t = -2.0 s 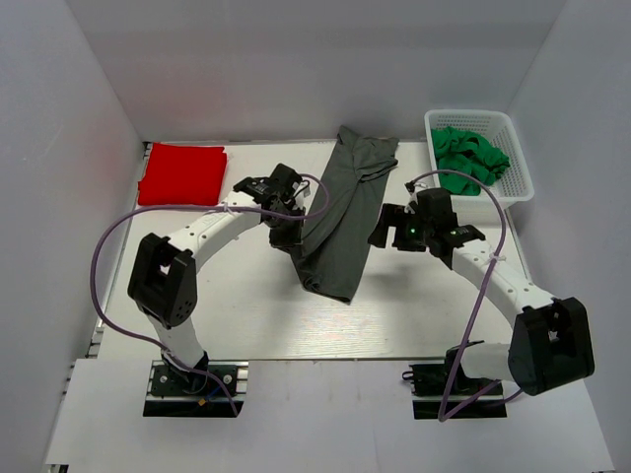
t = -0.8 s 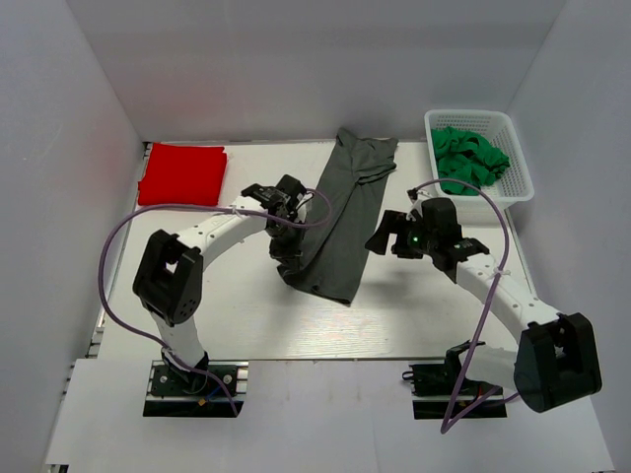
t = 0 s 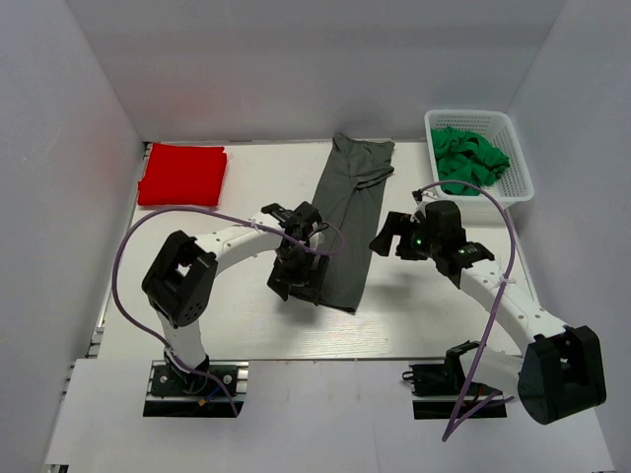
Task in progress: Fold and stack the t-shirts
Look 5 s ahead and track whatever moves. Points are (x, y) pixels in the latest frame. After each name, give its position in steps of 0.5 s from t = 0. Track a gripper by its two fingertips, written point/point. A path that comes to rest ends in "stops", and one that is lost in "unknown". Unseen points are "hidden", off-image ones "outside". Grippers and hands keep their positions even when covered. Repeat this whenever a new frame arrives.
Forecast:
dark gray t-shirt: (343, 224) (343, 224) (343, 224) (343, 224) (343, 226) (344, 222) (346, 205) (348, 199) stops
robot's left gripper: (287, 299)/(317, 304) (274, 281)/(302, 282) (284, 291)/(300, 289) (293, 301)/(294, 300) (297, 290)/(298, 290) (302, 281)/(303, 281) (318, 227)/(319, 227) (327, 192)/(328, 192) (330, 191)/(331, 191) (321, 174)/(345, 168) (296, 211)/(324, 207)
robot's right gripper: (371, 244)/(396, 246) (362, 270)/(386, 274) (349, 296)/(373, 303) (342, 303)/(358, 308) (354, 302)/(354, 302) (353, 290)/(353, 290) (364, 237)/(364, 237) (373, 212)/(373, 212) (371, 204)/(371, 204) (372, 163)/(390, 179) (369, 222)/(391, 235)

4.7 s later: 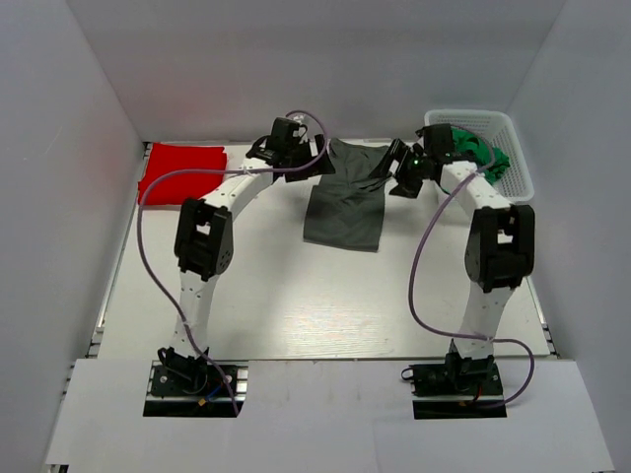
dark gray t-shirt: (349, 196) (349, 196) (349, 197) (350, 205) (347, 248) (350, 255) (351, 242) (345, 222) (346, 222) (346, 227) (344, 241)
robot's left gripper: (310, 177)/(336, 171) (292, 232)/(318, 229) (307, 235)/(316, 234) (314, 247)/(314, 247) (305, 268)/(305, 268) (320, 236)/(320, 236) (318, 216)/(318, 216) (309, 186)/(329, 175) (299, 187)/(322, 181) (327, 222)/(347, 218) (305, 260)/(326, 255)
robot's right gripper: (370, 177)/(390, 191) (366, 237)/(388, 250) (373, 247)/(377, 249) (377, 253)/(377, 253) (390, 280)/(390, 280) (396, 249)/(396, 249) (395, 223)/(395, 223) (371, 172)/(387, 183) (365, 181)/(386, 190) (353, 226)/(371, 237) (356, 253)/(374, 262)

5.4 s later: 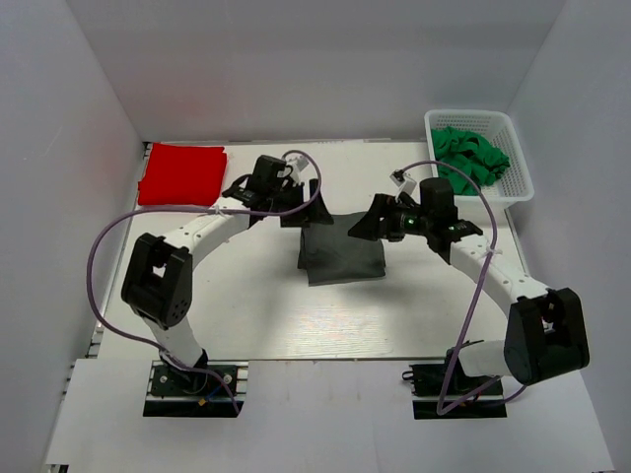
dark gray t-shirt: (342, 248) (339, 248) (338, 247) (338, 247) (338, 247) (342, 248) (350, 248) (332, 229) (291, 200) (237, 181) (219, 165)
robot's left gripper: (310, 225)/(333, 222) (312, 226)/(335, 222) (313, 220)/(335, 217) (310, 202)/(335, 199) (288, 236)/(314, 231) (297, 245)/(319, 241) (322, 253)/(323, 253) (310, 223)/(310, 223) (276, 184)/(276, 184) (230, 163)/(230, 163) (208, 147)/(208, 147)
robot's right gripper: (349, 232)/(366, 232) (337, 242)/(353, 239) (323, 265)/(336, 259) (324, 263)/(337, 257) (353, 217)/(376, 211) (367, 225)/(393, 223) (372, 229)/(397, 229) (382, 224)/(409, 225) (383, 227)/(409, 229) (379, 229)/(404, 233) (376, 231)/(401, 235)

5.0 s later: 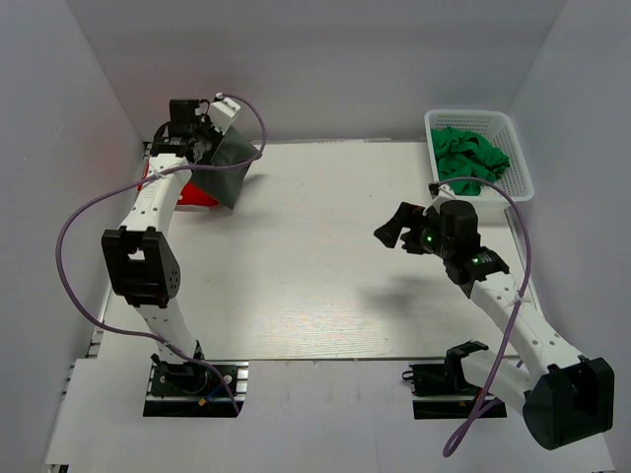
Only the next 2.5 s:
dark gray t-shirt: (219, 166) (207, 158) (196, 160) (188, 172) stops
robot's left gripper: (209, 148)/(209, 148) (188, 140)/(188, 140) (175, 148)/(175, 148) (143, 144)/(170, 150) (137, 144)/(169, 146) (209, 163)/(238, 158)
robot's right gripper: (376, 231)/(401, 235) (374, 233)/(398, 237) (372, 220)/(397, 224) (370, 214)/(395, 219) (370, 212)/(395, 217) (375, 223)/(400, 226)

